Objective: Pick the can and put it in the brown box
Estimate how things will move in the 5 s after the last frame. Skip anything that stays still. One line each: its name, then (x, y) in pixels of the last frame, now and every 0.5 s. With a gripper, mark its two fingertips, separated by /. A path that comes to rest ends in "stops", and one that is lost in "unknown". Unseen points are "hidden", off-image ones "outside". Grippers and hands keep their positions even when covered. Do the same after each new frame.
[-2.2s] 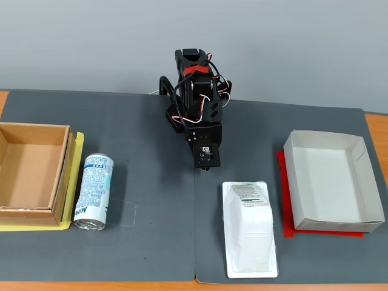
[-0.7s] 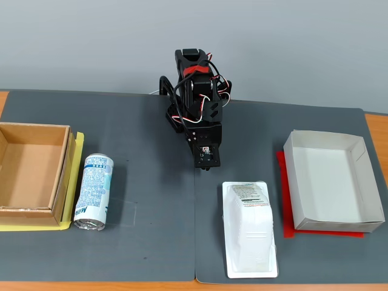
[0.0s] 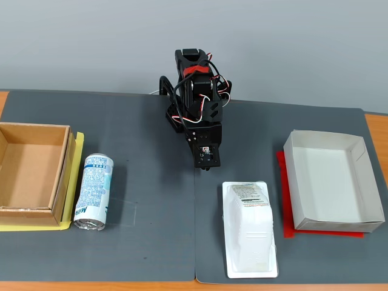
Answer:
gripper: (206, 171)/(206, 171) (206, 171)/(206, 171) (207, 171)/(207, 171) (207, 171)/(207, 171) (203, 176)/(203, 176) (170, 178)/(170, 178) (108, 166)/(108, 166) (100, 175)/(86, 170) (112, 181)/(82, 174) (120, 184)/(82, 179) (121, 188)/(84, 184)

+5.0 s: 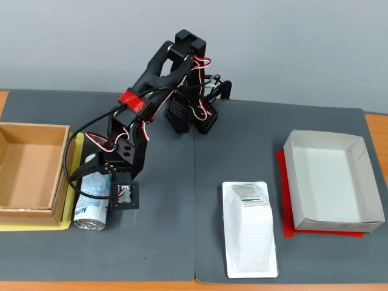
white and blue drink can: (94, 192) (94, 192) (94, 192) (95, 192) (100, 193) (98, 193) (98, 194) (89, 188) (64, 158) (35, 140) (18, 146)
gripper: (121, 188)/(84, 184) (123, 190)/(86, 187) (118, 192)/(82, 187) (116, 193)/(80, 187) (112, 195)/(92, 191) (111, 195)/(94, 192) (113, 198)/(97, 194) (102, 194)/(84, 189) (72, 161)/(53, 154) (47, 136)/(29, 127) (27, 151)/(9, 142)

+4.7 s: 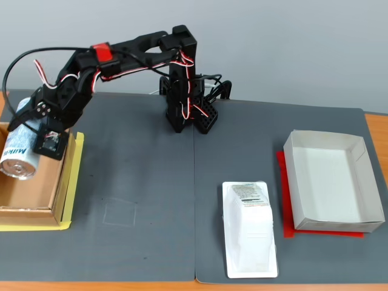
white and blue drink can: (24, 139) (15, 150) (12, 166) (14, 174) (15, 176) (14, 176) (12, 175) (16, 176) stops
gripper: (35, 142)/(18, 133) (23, 155)/(6, 146) (25, 160)/(6, 152) (35, 161)/(2, 148) (52, 150)/(23, 133) (107, 157)/(106, 157) (180, 152)/(180, 152) (207, 170)/(207, 170) (214, 183)/(214, 183) (215, 180)/(215, 180) (212, 170)/(212, 170)

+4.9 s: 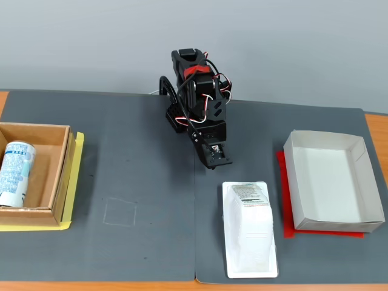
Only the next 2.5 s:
gripper: (212, 170)/(212, 170) (204, 171)/(204, 171) (199, 172)/(199, 172) stops

